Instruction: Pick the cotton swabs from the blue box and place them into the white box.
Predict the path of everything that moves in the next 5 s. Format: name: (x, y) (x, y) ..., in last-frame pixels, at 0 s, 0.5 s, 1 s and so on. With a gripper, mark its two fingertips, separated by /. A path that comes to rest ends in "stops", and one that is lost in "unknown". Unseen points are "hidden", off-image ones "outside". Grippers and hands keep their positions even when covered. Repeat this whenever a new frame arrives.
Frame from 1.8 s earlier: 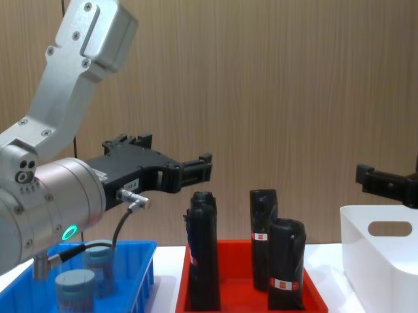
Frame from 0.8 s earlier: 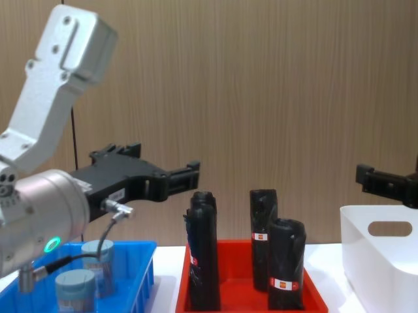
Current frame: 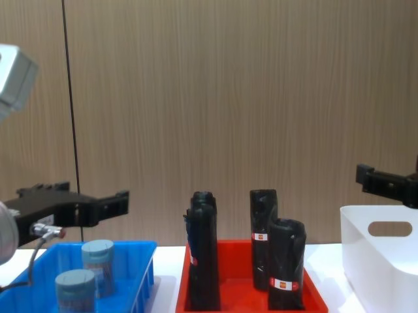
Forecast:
cotton swab jar with light blue lid: (76, 299) (76, 299) (76, 299) (76, 299) (76, 299) (76, 298) (76, 298) (78, 289) (91, 255) (116, 216) (147, 195)
left gripper: (125, 199)/(65, 190) (101, 230)/(42, 222) (90, 253)/(33, 245) (96, 265)/(40, 261) (103, 274)/(49, 271) (101, 281)/(56, 278) (98, 287)/(63, 283) (99, 280)/(68, 276) (111, 245)/(79, 240) (133, 205)/(100, 199) (163, 184)/(129, 176)

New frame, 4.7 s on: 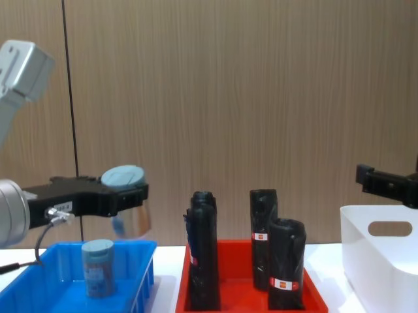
cotton swab jar with light blue lid: (127, 202) (160, 190) (191, 190) (206, 202) (208, 205) stops
left gripper: (144, 192)/(110, 185) (175, 179)/(142, 170) (204, 179)/(170, 166) (216, 191)/(184, 172) (217, 195)/(185, 175) stops
right gripper: (360, 173)/(417, 164) (360, 173)/(417, 164) (360, 173)/(417, 164) (360, 173)/(417, 164) (355, 178)/(412, 166) (345, 189)/(397, 174) (326, 211)/(370, 189) (291, 223)/(334, 196) (261, 234)/(301, 202) (242, 243)/(278, 208) (234, 246)/(270, 210)

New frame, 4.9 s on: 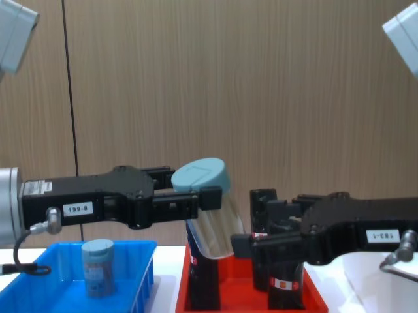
right gripper: (234, 246)/(270, 210) (232, 247)/(268, 211) (231, 247)/(267, 211) (231, 247)/(267, 211) (231, 247)/(266, 211) (233, 243)/(268, 208) (244, 235)/(280, 203) (249, 240)/(283, 206) (240, 257)/(270, 218) (215, 254)/(249, 212) (192, 245)/(231, 204)

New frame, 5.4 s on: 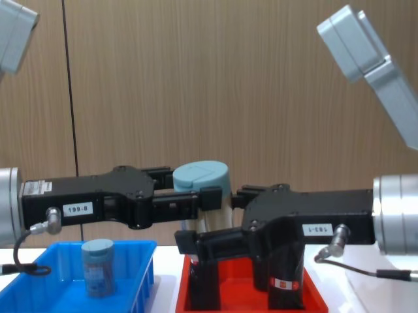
cotton swab jar with light blue lid: (204, 211) (204, 211) (204, 211) (204, 211) (203, 212) (203, 210) (201, 212) (200, 223) (204, 234) (237, 230) (280, 217)
right gripper: (179, 242)/(219, 202) (176, 241)/(216, 201) (176, 243)/(216, 204) (177, 241)/(214, 205) (181, 231)/(212, 203) (183, 226)/(212, 199) (183, 227)/(212, 200) (182, 238)/(210, 210) (185, 249)/(213, 221) (220, 242)/(247, 218) (263, 228)/(290, 207)

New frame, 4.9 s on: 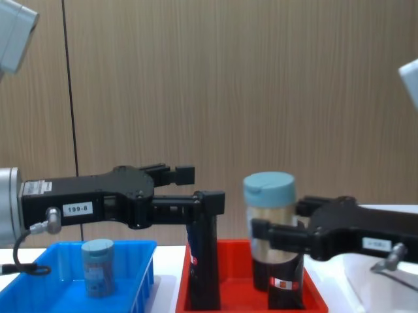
cotton swab jar with light blue lid: (272, 217) (312, 216) (352, 215) (392, 213) hidden hidden hidden hidden hidden hidden hidden
left gripper: (221, 203)/(191, 175) (221, 203)/(191, 175) (221, 203)/(191, 175) (221, 203)/(191, 175) (221, 203)/(191, 175) (221, 203)/(191, 175) (221, 203)/(191, 175) (227, 202)/(191, 174) (231, 197)/(188, 172) (231, 190)/(182, 167) (224, 180)/(171, 158)
right gripper: (255, 228)/(282, 207) (295, 226)/(323, 207) (335, 223)/(364, 208) (375, 221)/(405, 208) (388, 228)/(411, 216) (401, 236)/(417, 224) (405, 239)/(417, 228) (391, 237)/(417, 224) (371, 222)/(415, 208) (360, 199)/(414, 186) (360, 179)/(417, 169)

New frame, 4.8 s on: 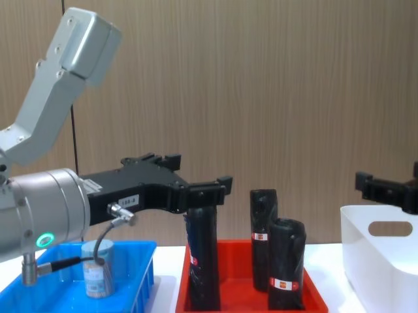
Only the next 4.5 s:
left gripper: (228, 185)/(176, 162) (219, 172)/(162, 151) (212, 164)/(153, 144) (210, 163)/(151, 143) stops
right gripper: (359, 181)/(417, 170) (360, 176)/(417, 166) (359, 175)/(417, 165) (355, 178)/(413, 167) (351, 182)/(410, 170) (325, 205)/(376, 192) (292, 218)/(336, 206) (275, 235)/(314, 221) (262, 245)/(297, 230) (265, 253)/(288, 237)

